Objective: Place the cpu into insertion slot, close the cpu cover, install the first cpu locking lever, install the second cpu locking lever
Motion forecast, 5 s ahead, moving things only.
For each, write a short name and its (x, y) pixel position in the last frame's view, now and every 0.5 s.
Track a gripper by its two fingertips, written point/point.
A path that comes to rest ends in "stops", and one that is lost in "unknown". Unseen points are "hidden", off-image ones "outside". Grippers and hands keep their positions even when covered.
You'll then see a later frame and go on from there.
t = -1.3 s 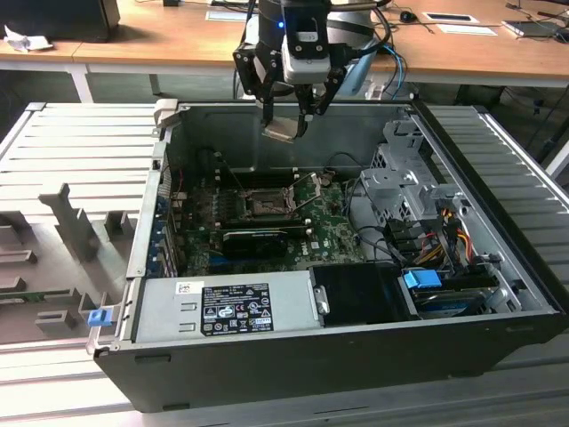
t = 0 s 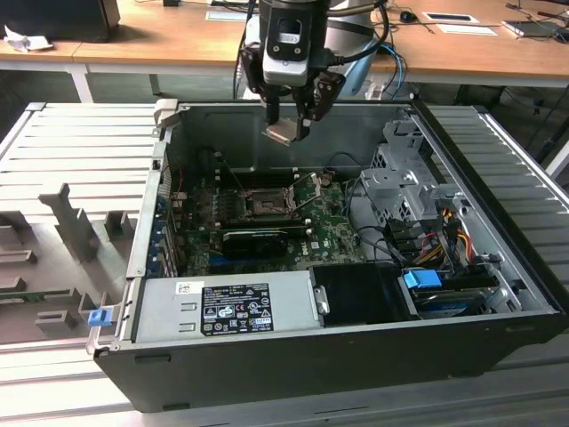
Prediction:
gripper: (303, 146)/(277, 134) (303, 148)/(278, 135) (303, 149)/(278, 136) (303, 150)/(279, 137) (303, 151)/(280, 137) (303, 152)/(281, 137) (303, 153)/(282, 137) (303, 154)/(284, 138) (302, 156)/(286, 138) stops

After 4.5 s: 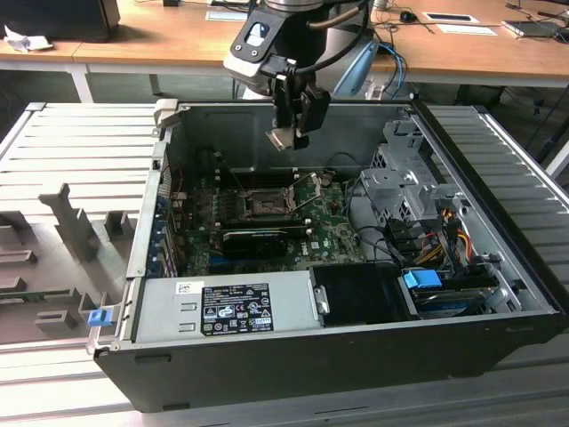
gripper: (302, 157)/(287, 139) (300, 158)/(286, 140) (299, 159)/(285, 141) (299, 159)/(285, 141) (299, 160)/(285, 142) (299, 161)/(285, 142) (298, 162)/(285, 143) (298, 163)/(286, 144) (298, 164)/(286, 145) stops

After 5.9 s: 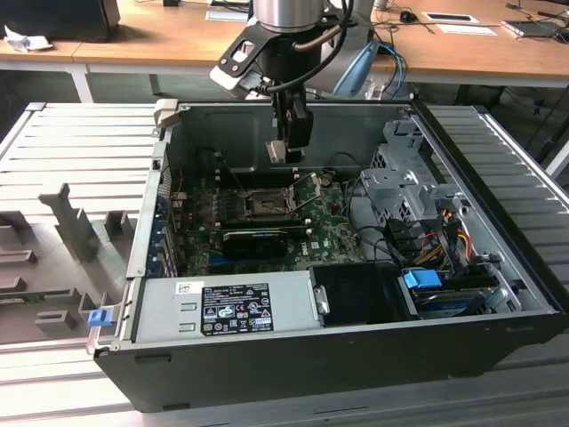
silver CPU chip: (284, 151) (284, 153) (284, 154) (284, 156) (283, 157) (283, 159) (283, 161) (283, 163) stops
gripper: (296, 171)/(289, 152) (296, 173)/(289, 153) (295, 174)/(289, 155) (295, 176)/(289, 156) (295, 177)/(289, 157) (295, 178)/(288, 158) (295, 182)/(288, 162) (294, 184)/(288, 164) stops

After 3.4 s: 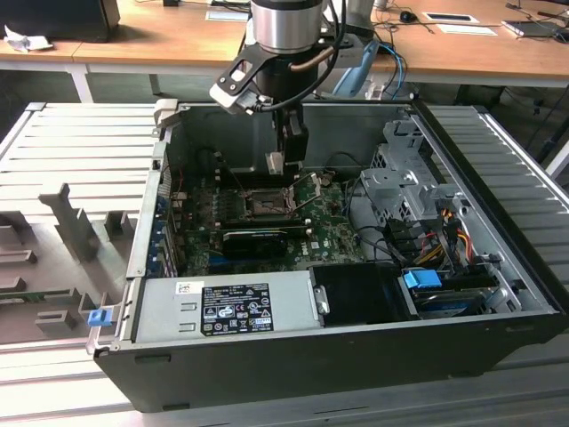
silver CPU chip: (283, 163) (283, 164) (283, 165) (283, 166) (283, 167) (282, 169) (282, 170) (282, 172) (282, 173) (280, 179) (276, 183)
gripper: (294, 183)/(288, 164) (294, 185)/(288, 165) (294, 185)/(288, 166) (294, 187)/(288, 167) (294, 188)/(288, 168) (294, 189)/(288, 169) (294, 191)/(288, 171) (294, 192)/(288, 172) (293, 195)/(288, 175) (292, 201)/(287, 181) (284, 206)/(280, 186)

